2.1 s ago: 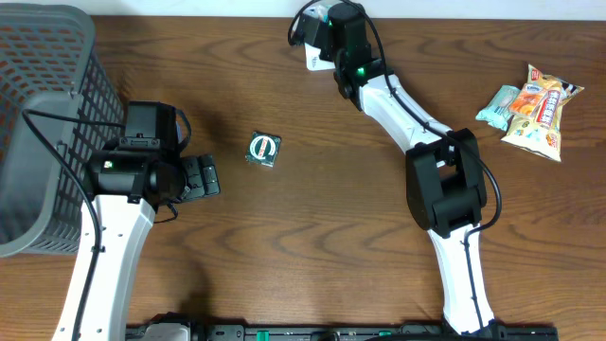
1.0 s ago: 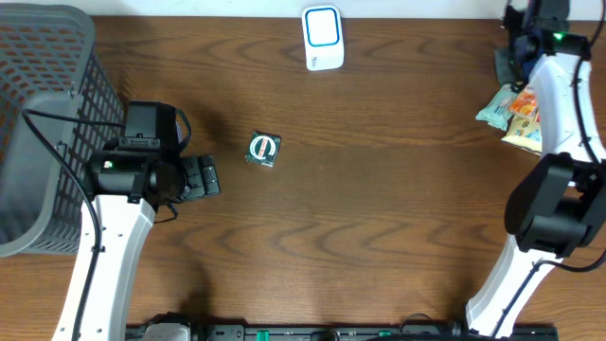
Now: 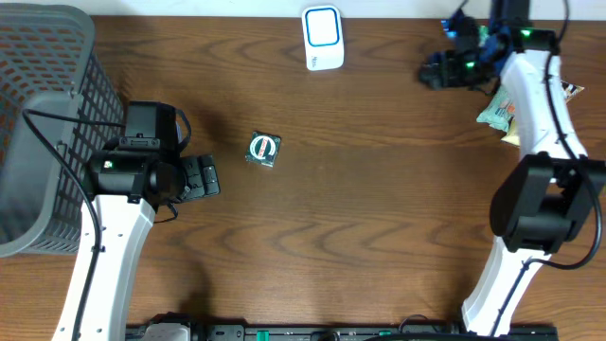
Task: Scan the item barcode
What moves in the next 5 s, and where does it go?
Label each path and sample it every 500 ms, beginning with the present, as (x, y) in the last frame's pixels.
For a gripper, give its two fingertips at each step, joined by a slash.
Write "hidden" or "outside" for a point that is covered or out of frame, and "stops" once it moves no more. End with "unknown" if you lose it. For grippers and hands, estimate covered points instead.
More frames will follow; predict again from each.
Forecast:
robot's right gripper: (413, 75)/(442, 72) (317, 89)/(346, 73) (278, 89)/(316, 75) (264, 114)/(297, 107) (259, 139)/(292, 133) (265, 147)/(298, 140) (291, 159)/(322, 151) (292, 159)/(332, 150) (251, 122)/(293, 109) (233, 110)/(272, 91) (236, 131)/(268, 107)

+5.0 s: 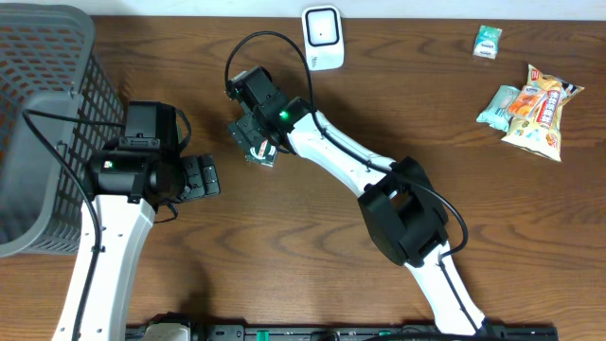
dark green box with white ring logo: (263, 149) (263, 149) (283, 162) (293, 170) (293, 170) (293, 170) (293, 170) (293, 170) hidden hidden (297, 164)
robot's right gripper: (236, 131)/(268, 107) (248, 149)/(277, 124) (271, 167)/(303, 145) (289, 177)/(326, 152) (281, 172)/(308, 137) (275, 179)/(305, 150) (275, 170)/(286, 167) (257, 168)/(257, 168) (292, 187)/(292, 187) (330, 158)/(330, 158) (262, 145)/(262, 145)

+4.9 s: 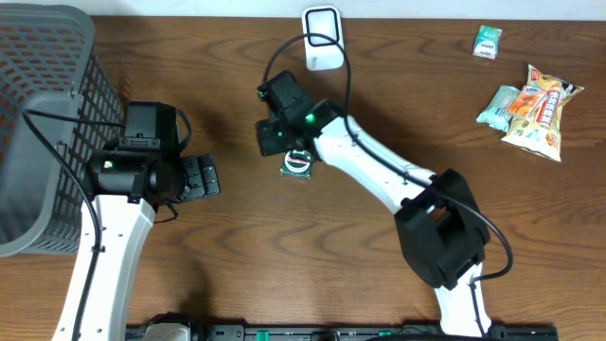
dark green box with white ring logo: (297, 164) hidden hidden hidden (324, 164) (344, 165) (352, 166) stops
robot's right gripper: (265, 139)/(265, 139) (282, 167)/(282, 167) (343, 188)/(343, 188) (295, 124)/(300, 123) (306, 166)/(306, 166) (359, 174)/(359, 174) (332, 139)/(375, 134) (327, 156)/(364, 134) (308, 153)/(351, 153) (338, 147)/(373, 164) (337, 155)/(371, 171)

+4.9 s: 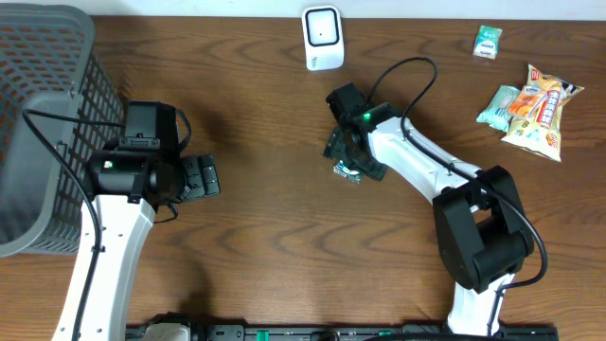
dark green box with white ring logo: (352, 166) (352, 166) (352, 166) (356, 164) (357, 164) (358, 164) (352, 158) (336, 142) (336, 122) (338, 106) (332, 93)
robot's right gripper: (337, 153)/(371, 169) (338, 159)/(372, 174) (345, 169)/(367, 176) (346, 167)/(372, 171) (341, 159)/(376, 162) (343, 168)/(371, 171) (348, 170)/(369, 172) (327, 147)/(345, 156) (329, 109)/(333, 133) (335, 100)/(339, 125) (319, 97)/(335, 109)

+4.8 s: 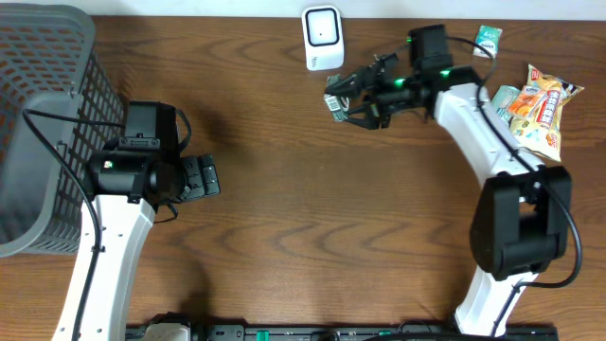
dark green box with white ring logo: (336, 98) (325, 85) (320, 80) (320, 81) hidden hidden hidden hidden hidden hidden hidden
robot's right gripper: (326, 93)/(337, 113) (314, 57)/(339, 63) (322, 32)/(352, 36) (306, 63)/(346, 59) (300, 68)/(338, 59) (303, 84)/(331, 74) (310, 86)/(325, 81) (306, 52)/(324, 45) outside (308, 6)/(327, 0) (331, 2)/outside

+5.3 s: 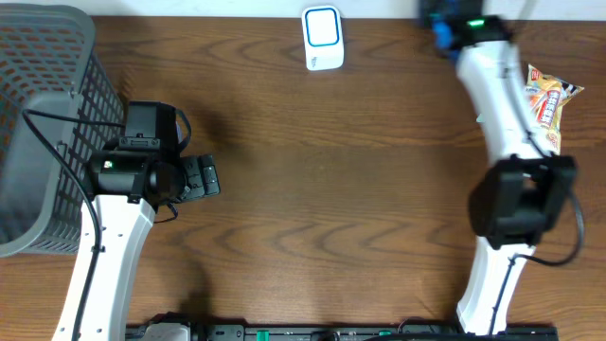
robot's right gripper: outside (520, 60)/(548, 65) (507, 75)/(555, 84) (512, 62)/(567, 78) (455, 177)/(508, 184) (447, 210)/(499, 219) (452, 192)/(504, 200) (433, 191)/(484, 181) (414, 212)/(463, 194) (415, 214)/(465, 194) (412, 203)/(463, 185)

